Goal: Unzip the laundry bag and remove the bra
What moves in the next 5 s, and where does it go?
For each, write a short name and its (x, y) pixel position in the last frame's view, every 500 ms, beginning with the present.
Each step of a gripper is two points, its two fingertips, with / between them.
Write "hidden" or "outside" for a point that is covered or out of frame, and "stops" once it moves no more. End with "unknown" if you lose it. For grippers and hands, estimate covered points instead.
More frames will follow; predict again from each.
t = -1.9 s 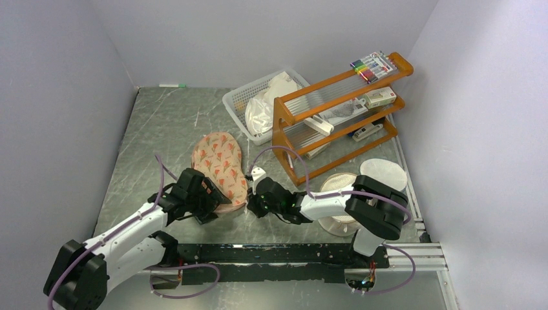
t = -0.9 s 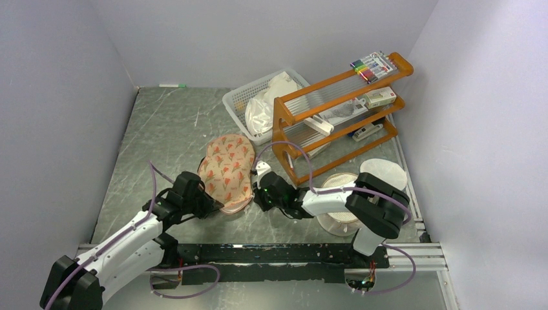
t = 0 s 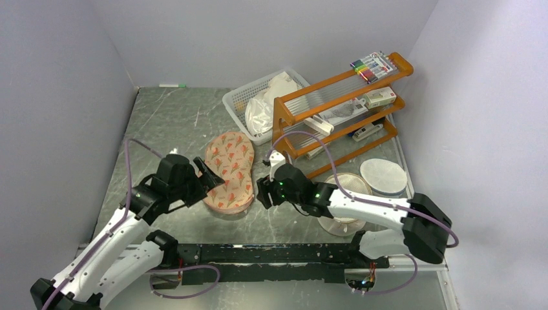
peach patterned mesh laundry bag: (230, 173) (226, 173) (225, 173) (217, 174) (211, 179) (213, 181) (219, 186) (231, 191) stops
robot's left gripper: (206, 194)/(223, 181) (188, 164)/(209, 155) (198, 159)/(212, 157) (206, 160)/(207, 160) (192, 162)/(192, 162) (207, 162)/(207, 162) (249, 176)/(249, 176) (267, 198)/(272, 196) (262, 194)/(279, 191) (210, 165)/(230, 158) (204, 146)/(221, 141)
robot's right gripper: (258, 196)/(270, 188) (252, 204)/(270, 191) (236, 205)/(255, 193) (228, 207)/(247, 195) (208, 213)/(227, 198) (245, 185)/(268, 170) (276, 177)/(299, 162) (283, 190)/(302, 172) (286, 201)/(304, 182) (279, 201)/(301, 186) (267, 197)/(290, 186)

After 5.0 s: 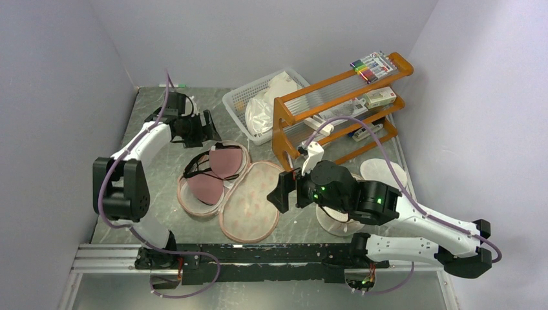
pink bra with black straps: (213, 174) (213, 174) (213, 174) (214, 174) (213, 161) (212, 107) (213, 63) (243, 48) (261, 71) (258, 90) (254, 103)
robot's left gripper: (204, 145)/(221, 140) (204, 154)/(219, 150) (210, 157)/(220, 155) (216, 157)/(218, 157) (211, 133)/(211, 133) (195, 83)/(195, 83) (200, 30)/(200, 30) outside (258, 41)/(258, 41) (253, 77)/(253, 77) (245, 96)/(245, 96)
robot's right gripper: (268, 196)/(292, 185) (271, 201)/(292, 194) (279, 191)/(297, 185) (296, 192)/(312, 185) (310, 193)/(328, 182) (314, 194)/(331, 183) (311, 190)/(330, 180) (299, 187)/(319, 178) (302, 183)/(323, 176) (303, 185)/(324, 177) (308, 185)/(328, 177)

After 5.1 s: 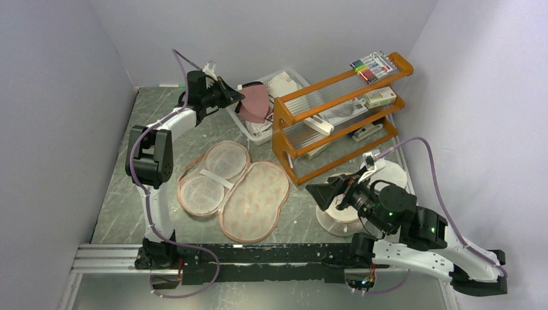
peach patterned mesh laundry bag: (233, 192) (233, 192) (233, 192) (233, 192) (233, 192) (233, 192) (233, 192) (232, 189) (231, 187) (221, 179) (216, 177)
robot's left gripper: (246, 98)/(246, 98) (249, 101)/(251, 100) (230, 102)/(247, 98) (213, 175)/(231, 175) (219, 191)/(235, 189) (248, 204)/(271, 211) (270, 212)/(281, 219) (279, 216)/(281, 217) (271, 191)/(271, 191) (213, 162)/(213, 162) (201, 163)/(201, 163)

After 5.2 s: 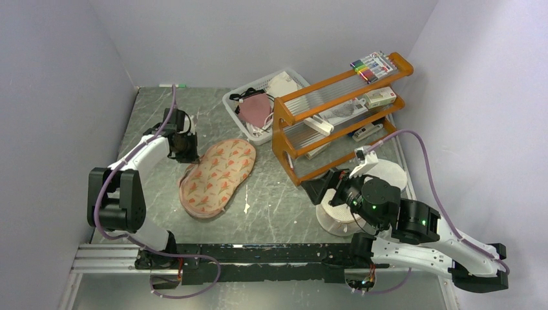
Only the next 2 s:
robot's left gripper: (199, 162)/(199, 162) (174, 163)/(194, 161) (181, 141)/(204, 141) (153, 77)/(184, 83) (130, 71)/(166, 78)
robot's right gripper: (302, 181)/(325, 178) (299, 181)/(322, 177) (291, 180)/(318, 176) (315, 133)/(347, 135) (349, 105)/(383, 110)

